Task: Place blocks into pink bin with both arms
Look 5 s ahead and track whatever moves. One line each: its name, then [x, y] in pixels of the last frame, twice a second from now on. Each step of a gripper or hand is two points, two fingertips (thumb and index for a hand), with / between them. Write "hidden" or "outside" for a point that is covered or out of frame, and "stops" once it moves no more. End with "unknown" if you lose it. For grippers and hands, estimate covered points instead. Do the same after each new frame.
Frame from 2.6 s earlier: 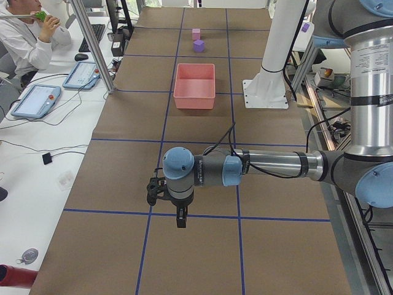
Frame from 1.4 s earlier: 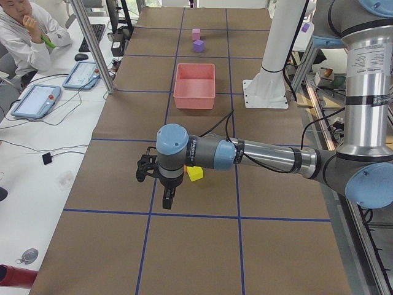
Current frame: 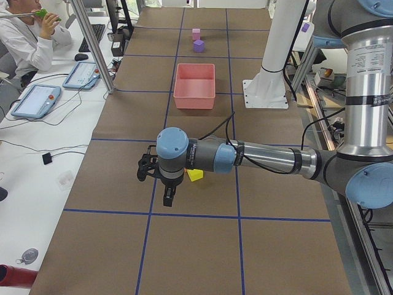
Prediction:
hand on the left: [42, 18]/[50, 13] [36, 20]/[46, 16] [37, 21]/[45, 18] [37, 21]/[45, 20] [36, 19]/[44, 16] [35, 16]/[43, 12] [35, 15]/[43, 10] [35, 17]/[43, 13] [36, 20]/[44, 16] stops
robot's left gripper: [169, 202]/[174, 180] [171, 201]/[176, 179] [172, 200]/[176, 178] [172, 199]/[177, 177] [171, 195]/[176, 173] [169, 187]/[175, 167] [177, 177]/[178, 158] [179, 170]/[186, 155] [180, 171]/[195, 161] [185, 168]/[201, 162] [187, 171]/[204, 165]

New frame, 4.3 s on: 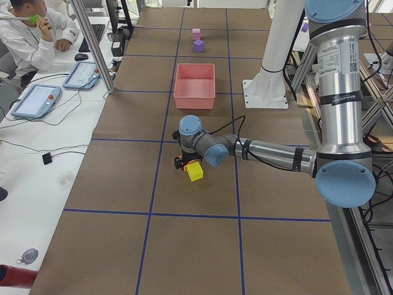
yellow block: [195, 171] [195, 171] [195, 171] [195, 171] [194, 169] [194, 164] [194, 134] [195, 105] [197, 86] [202, 83] [204, 82]
robot's left gripper: [183, 169]/[199, 162] [187, 170]/[203, 163] [187, 174]/[204, 167] [188, 176]/[204, 169] [191, 176]/[201, 171] [188, 171]/[198, 165] [183, 148]/[191, 140] [191, 110]/[195, 102] [198, 83]/[200, 75] [200, 81]/[202, 71] [202, 76]/[204, 65]
robot's right gripper: [189, 5]/outside [189, 5]/outside [189, 5]/outside [189, 6]/outside [189, 6]/outside [189, 5]/outside [189, 5]/outside [189, 6]/outside [189, 7]/[187, 1] [188, 9]/[186, 3] [186, 16]/[186, 10]

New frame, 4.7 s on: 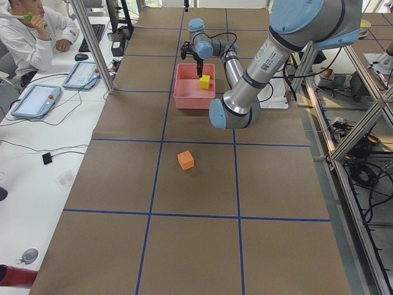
purple block: hidden hidden hidden hidden [199, 46] [199, 46] [199, 46] [197, 43] [194, 44] [195, 49] [198, 58]
robot's left gripper: [201, 78]/[202, 67] [200, 84]/[205, 73] [181, 116]/[192, 105] [168, 140]/[182, 129] [167, 143]/[182, 132] [167, 143]/[182, 133] [168, 143]/[182, 132] [168, 151]/[182, 139] [169, 175]/[181, 159] [166, 183]/[177, 165] [161, 204]/[172, 185]
robot's right gripper: [187, 11]/[186, 5] [187, 20]/[188, 14] [189, 30]/[193, 25] [194, 37]/[199, 32] [196, 44]/[201, 38] [197, 45]/[202, 39] [197, 47]/[201, 41] [197, 44]/[200, 40] [191, 44]/[195, 42] [193, 49]/[196, 45] [196, 61]/[199, 56]

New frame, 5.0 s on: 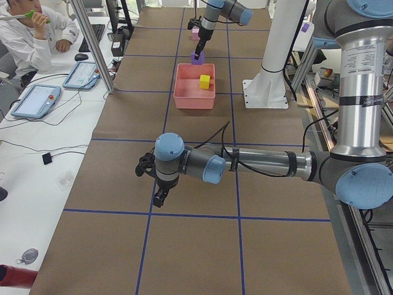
purple block: [198, 58] [199, 79] [200, 93] stops
orange block: hidden hidden hidden hidden hidden [185, 160] [185, 155] [183, 146] [182, 136] [187, 98] [189, 90]
hand on the left: [33, 17]/[40, 13] [30, 17]/[37, 13] [27, 17]/[35, 14] [25, 19]/[33, 15] [24, 19]/[32, 15] [24, 18]/[32, 14] [23, 18]/[31, 14] [23, 18]/[31, 14] [23, 18]/[31, 15] [24, 16]/[32, 13] [25, 16]/[33, 12]
robot's left gripper: [161, 204]/[172, 185] [160, 207]/[170, 188] [160, 204]/[168, 185] [164, 190]/[169, 170] [174, 175]/[171, 157] [188, 165]/[181, 151] [193, 164]/[186, 151] [193, 164]/[187, 153] [189, 146]/[185, 138] [193, 99]/[191, 92] [193, 83]/[191, 75]
robot's right gripper: [196, 61]/[199, 56] [198, 72]/[201, 65] [196, 68]/[199, 60] [184, 47]/[186, 38] [179, 28]/[178, 20] [179, 17]/[177, 10] [180, 14]/[178, 8] [181, 15]/[179, 8] [184, 15]/[182, 9] [190, 14]/[188, 8] [190, 14]/[188, 8]

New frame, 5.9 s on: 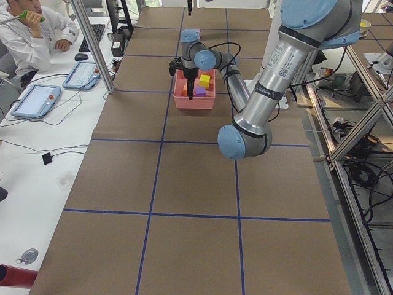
pink block: [196, 34] [196, 34] [196, 34] [196, 34] [193, 35] [187, 35] [187, 44] [191, 57] [190, 69] [187, 79] [187, 79]
robot's left gripper: [191, 98]/[192, 88] [181, 120]/[187, 110] [181, 124]/[187, 113] [181, 123]/[187, 112] [181, 123]/[187, 112] [182, 127]/[188, 116] [179, 142]/[187, 130] [171, 160]/[181, 146] [170, 162]/[180, 148] [170, 163]/[180, 149] [165, 182]/[177, 166]
robot's right gripper: [190, 15]/[189, 9] [190, 23]/[190, 18] [192, 32]/[192, 26] [196, 34]/[196, 28] [196, 36]/[196, 31] [188, 36]/[188, 33] [183, 40]/[185, 36] [189, 59]/[191, 55] [192, 65]/[195, 60] [190, 62]/[193, 55] [179, 42]/[180, 35]

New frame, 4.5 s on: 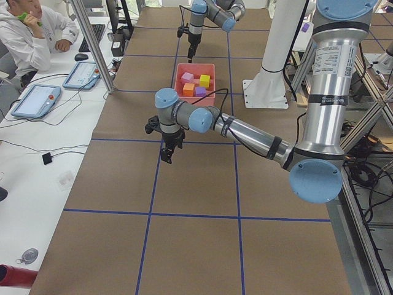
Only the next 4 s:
robot's left gripper: [170, 163]/[180, 149] [165, 180]/[177, 164] [172, 210]/[181, 189] [176, 221]/[183, 198] stops
robot's right gripper: [190, 63]/[194, 56] [180, 44]/[181, 37] [180, 21]/[179, 15] [191, 10]/[189, 3] [197, 3]/outside stops

